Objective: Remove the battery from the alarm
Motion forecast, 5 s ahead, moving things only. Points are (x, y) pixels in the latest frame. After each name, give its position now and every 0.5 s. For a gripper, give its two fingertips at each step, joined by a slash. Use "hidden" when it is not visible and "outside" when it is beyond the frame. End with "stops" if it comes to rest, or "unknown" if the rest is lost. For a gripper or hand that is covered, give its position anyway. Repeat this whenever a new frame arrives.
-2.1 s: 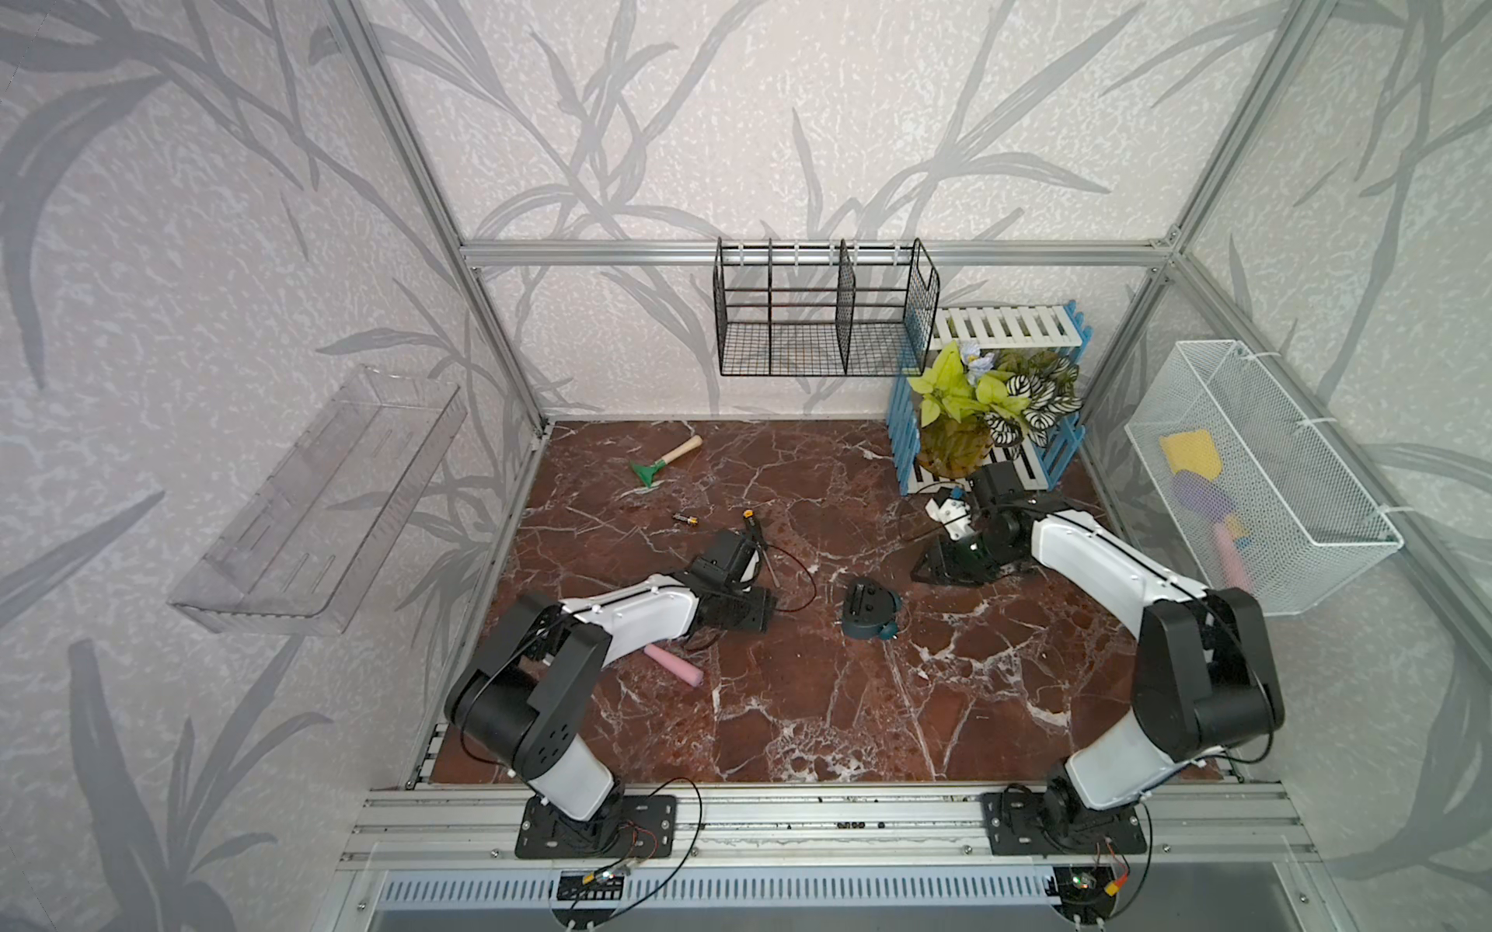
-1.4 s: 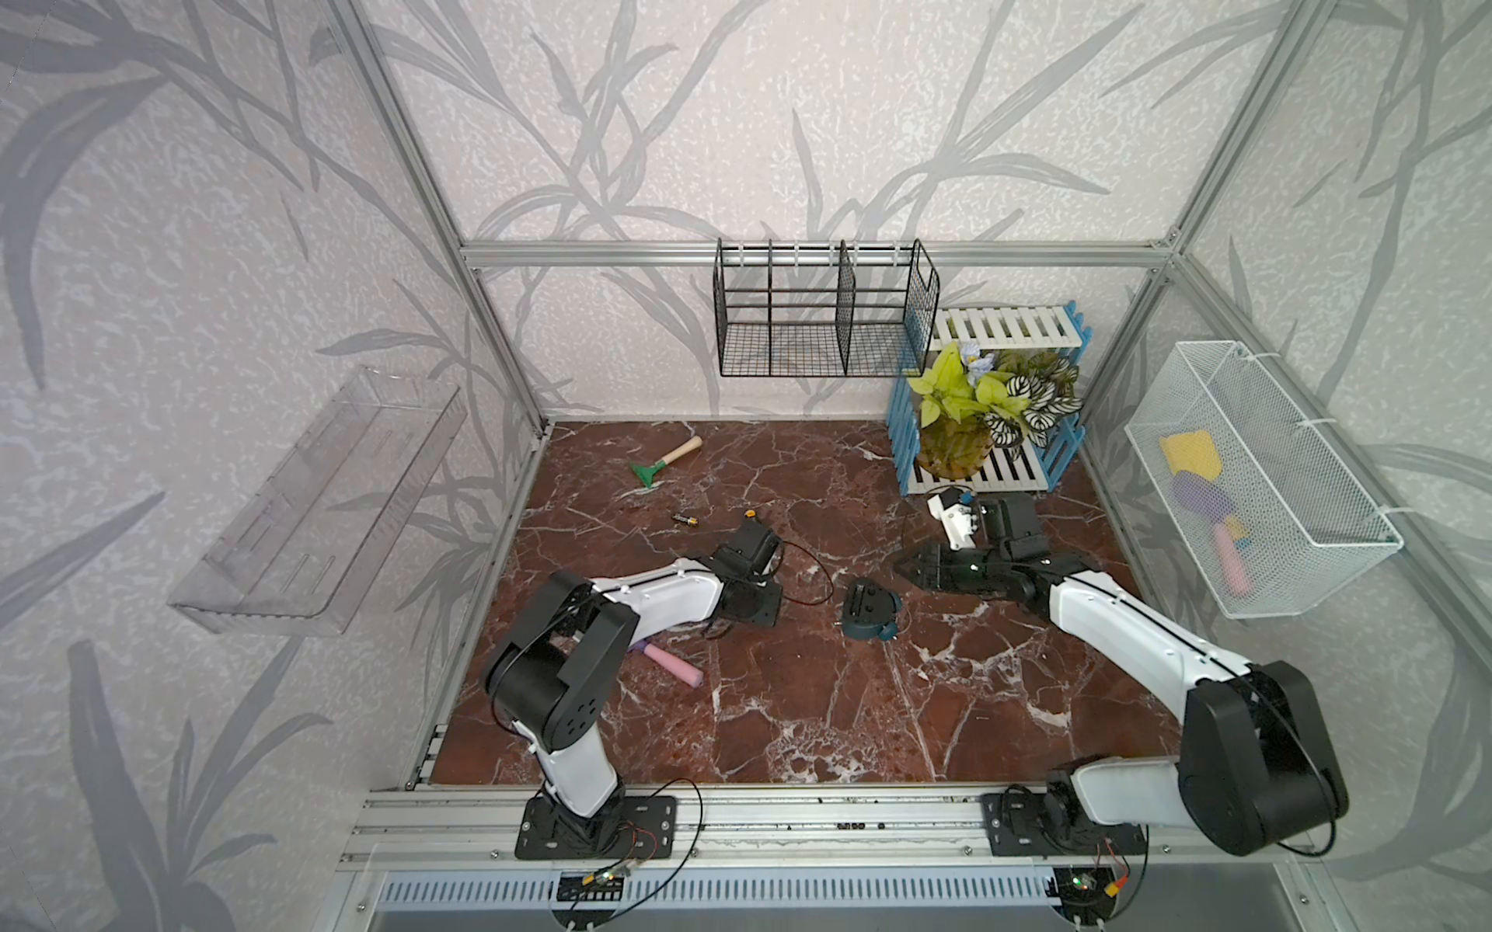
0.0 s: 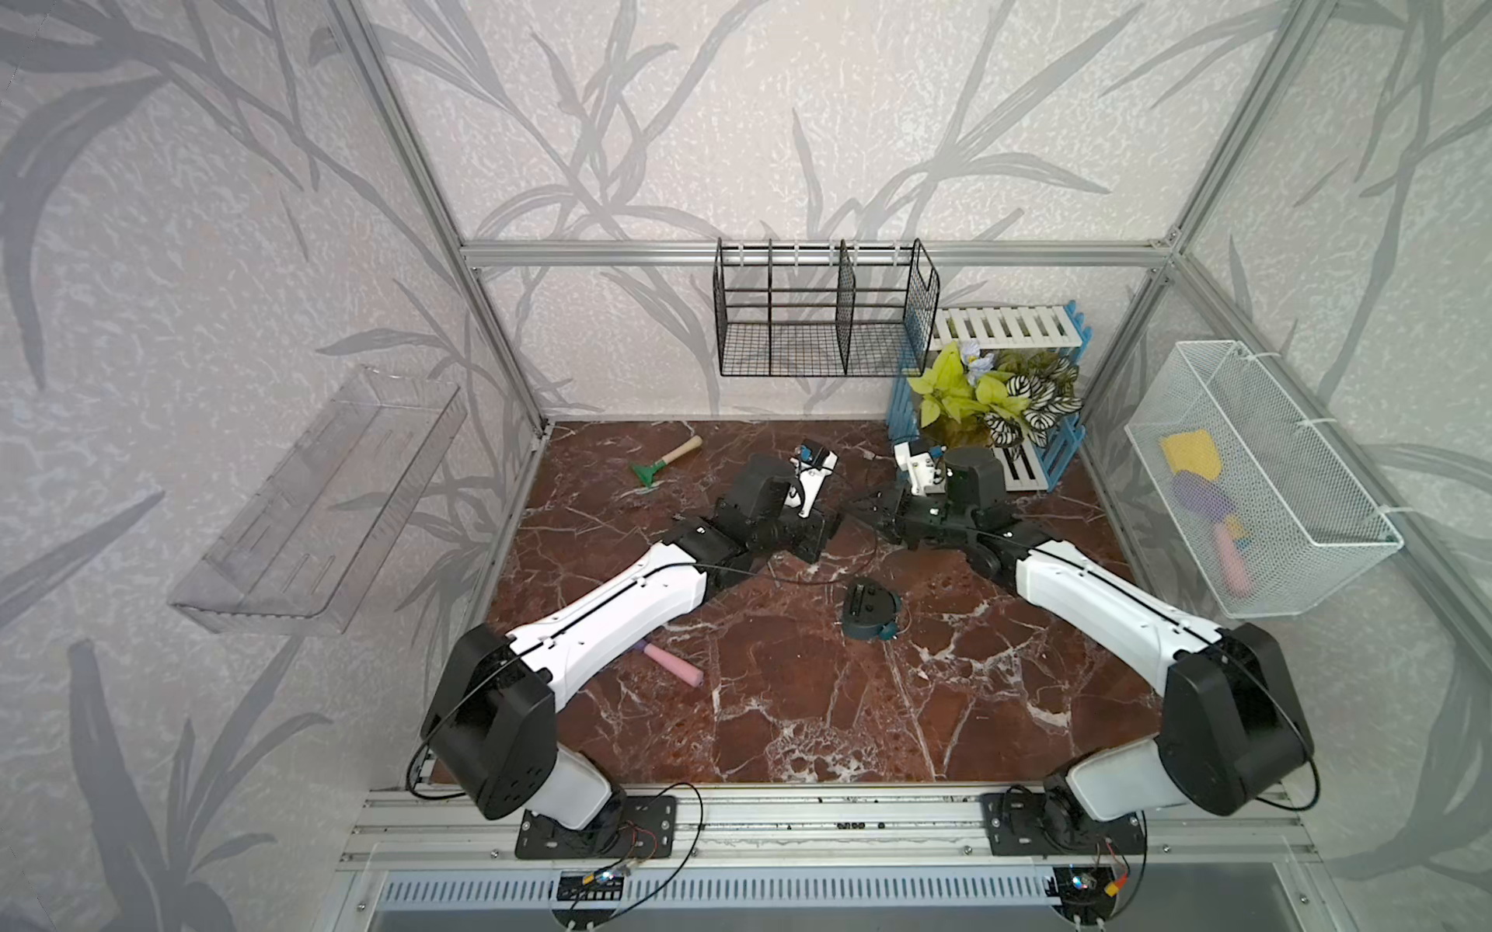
robot's left gripper: (836, 515)/(836, 515) (830, 516)/(840, 521) (781, 508)/(817, 559) (841, 532)/(850, 562) (850, 536)/(855, 554) (850, 543)/(850, 543) (814, 534)/(814, 534) (818, 557)/(818, 557) (819, 560)/(819, 560) (821, 561)/(821, 561) (820, 533)/(825, 555)
robot's right gripper: (841, 501)/(846, 506) (836, 508)/(836, 508) (872, 515)/(872, 516) (866, 535)/(866, 536) (862, 534)/(862, 535) (861, 535)/(861, 536) (911, 507)/(919, 531) (856, 587)/(857, 557) (840, 582)/(839, 563) (837, 579)/(839, 555) (837, 571)/(837, 569)

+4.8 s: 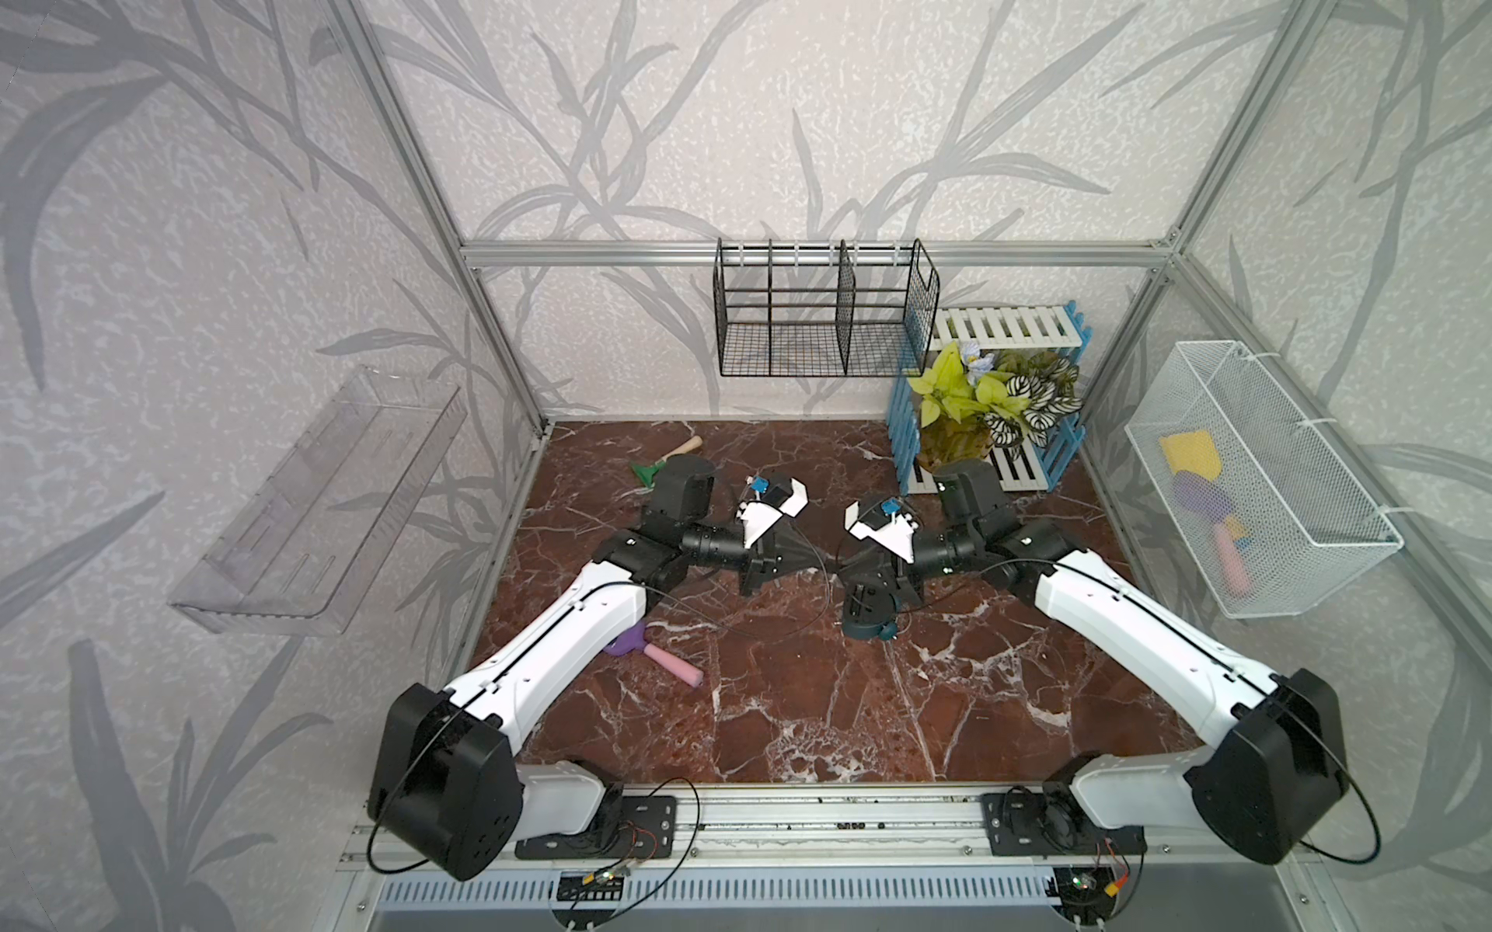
robot's left gripper: (823, 559)/(823, 559) (789, 506)/(805, 531) (813, 495)/(816, 504) (818, 487)/(820, 490) (819, 488)/(820, 490) (818, 486)/(818, 487) (818, 487)/(818, 487) (818, 534)/(818, 534) (846, 571)/(846, 571) stops
robot's right gripper: (837, 571)/(837, 566) (841, 563)/(841, 562) (837, 511)/(837, 511) (824, 517)/(824, 516) (824, 514)/(824, 514) (825, 514)/(825, 514) (825, 514)/(826, 513) (910, 570)/(933, 588) (882, 605)/(905, 624) (866, 590)/(884, 601) (866, 592)/(886, 603)

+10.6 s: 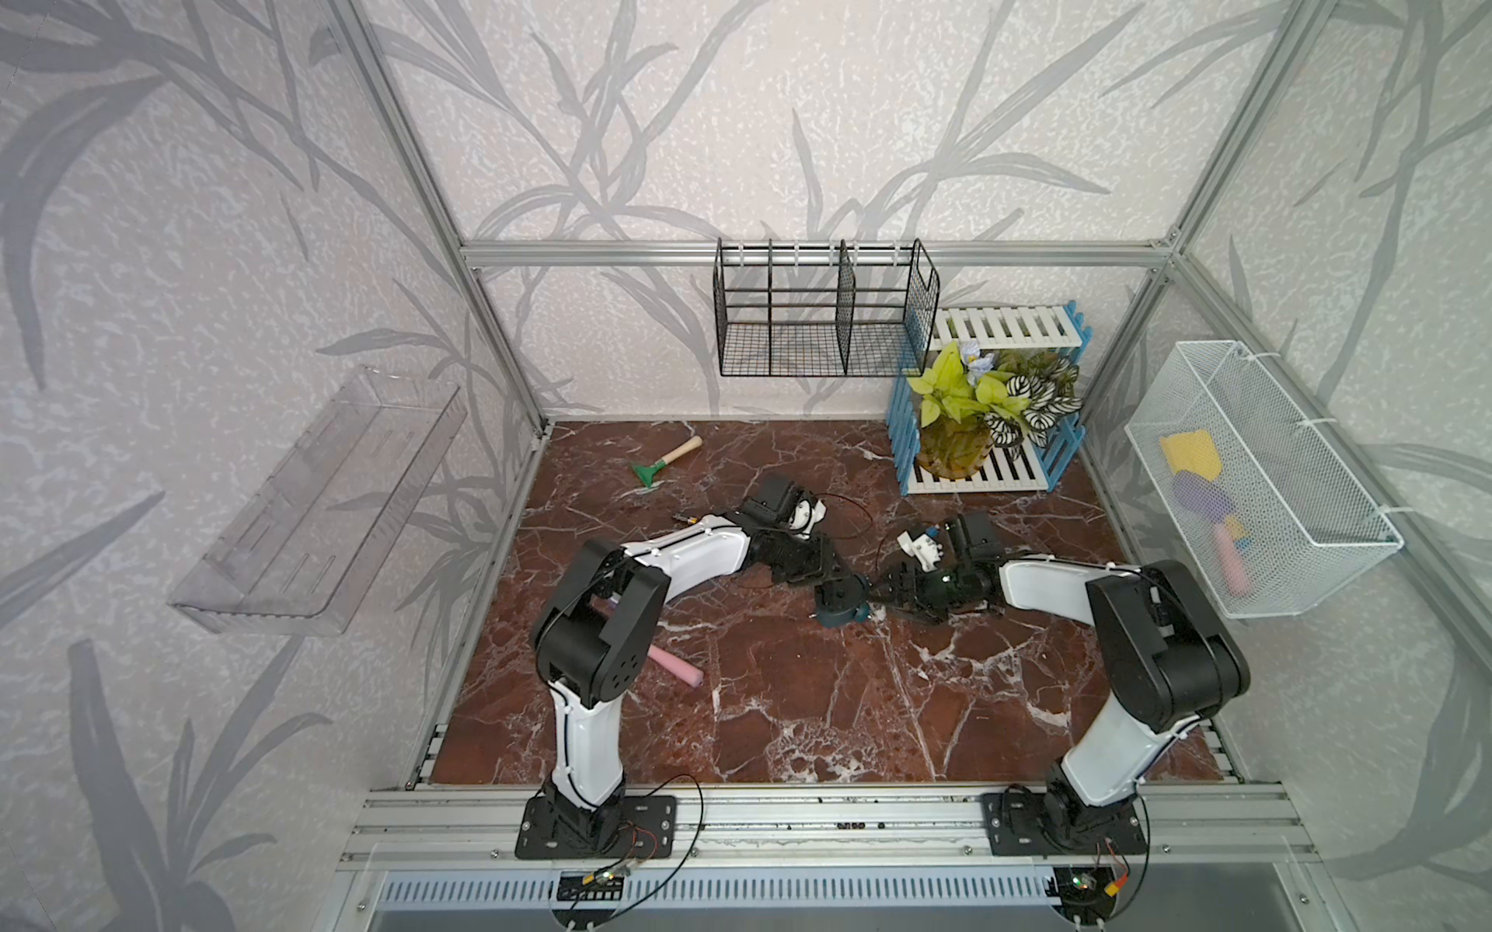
robot's left gripper: (830, 576)/(847, 571) (829, 574)/(847, 570) (829, 575)/(847, 570) (827, 573)/(847, 569) (820, 566)/(842, 563) (805, 574)/(825, 570) (809, 589)/(825, 585) (813, 588)/(823, 585) (795, 550)/(818, 543) (777, 550)/(800, 543) (768, 537)/(790, 530)

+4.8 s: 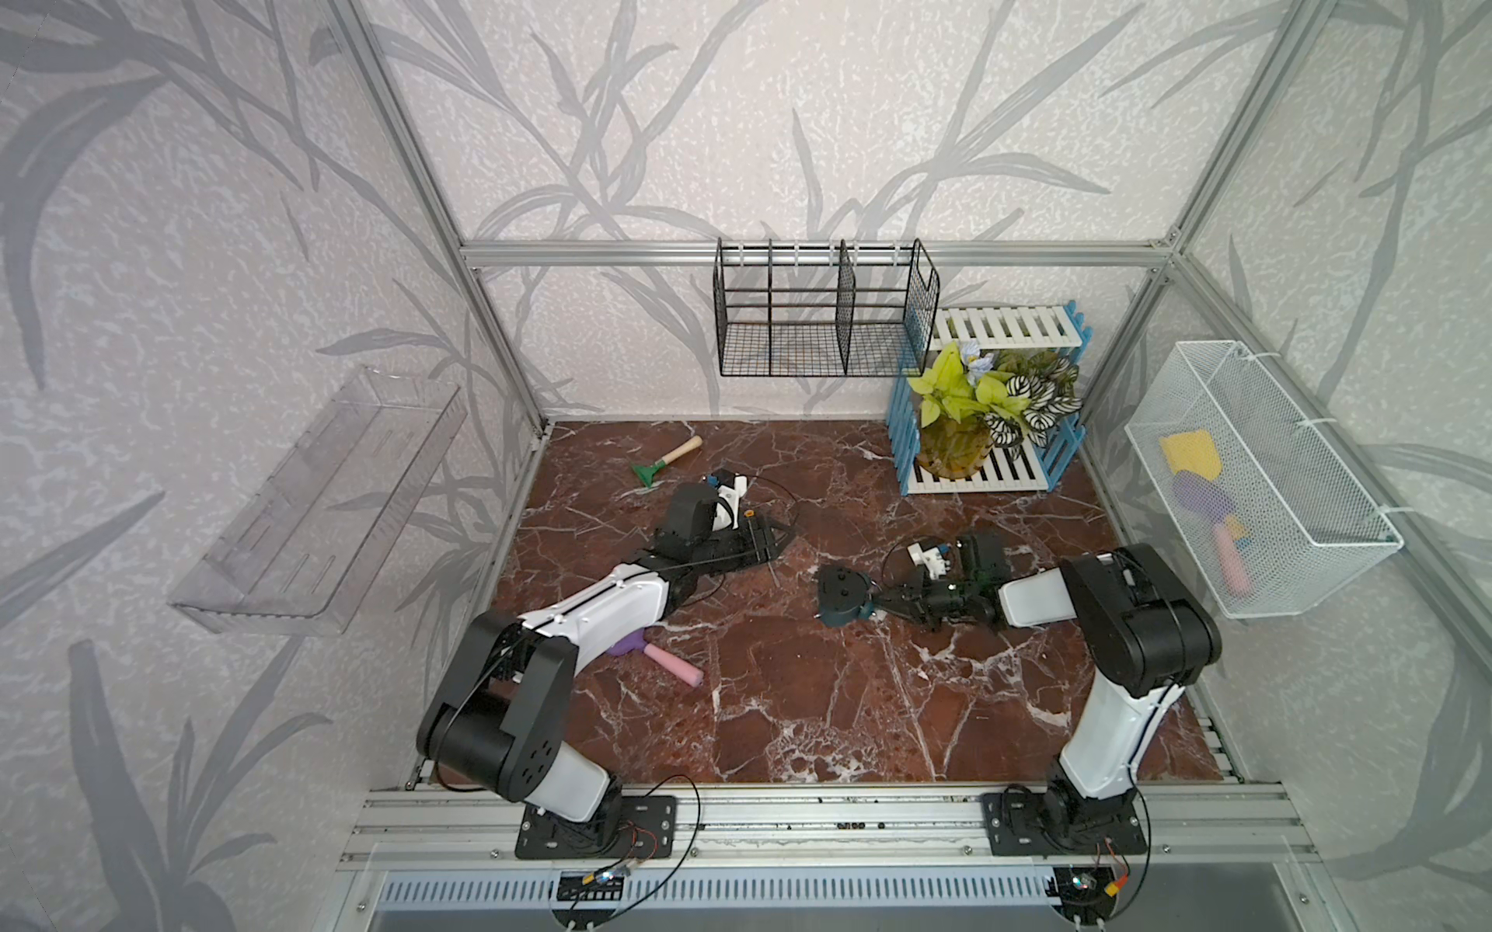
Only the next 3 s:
teal alarm clock: (844, 594) (898, 622) (952, 649) (901, 617) (878, 604) stops
robot's left gripper: (772, 540)/(794, 533) (743, 519)/(768, 515) (715, 521)/(741, 515) (686, 520)/(714, 514) (666, 527)/(710, 519) (596, 543)/(654, 534) (589, 547)/(646, 541)
robot's right gripper: (873, 599)/(873, 599) (925, 567)/(926, 567) (971, 636)/(972, 636) (861, 597)/(862, 597) (839, 564)/(873, 559) (987, 568)/(1041, 577) (992, 549)/(1047, 556)

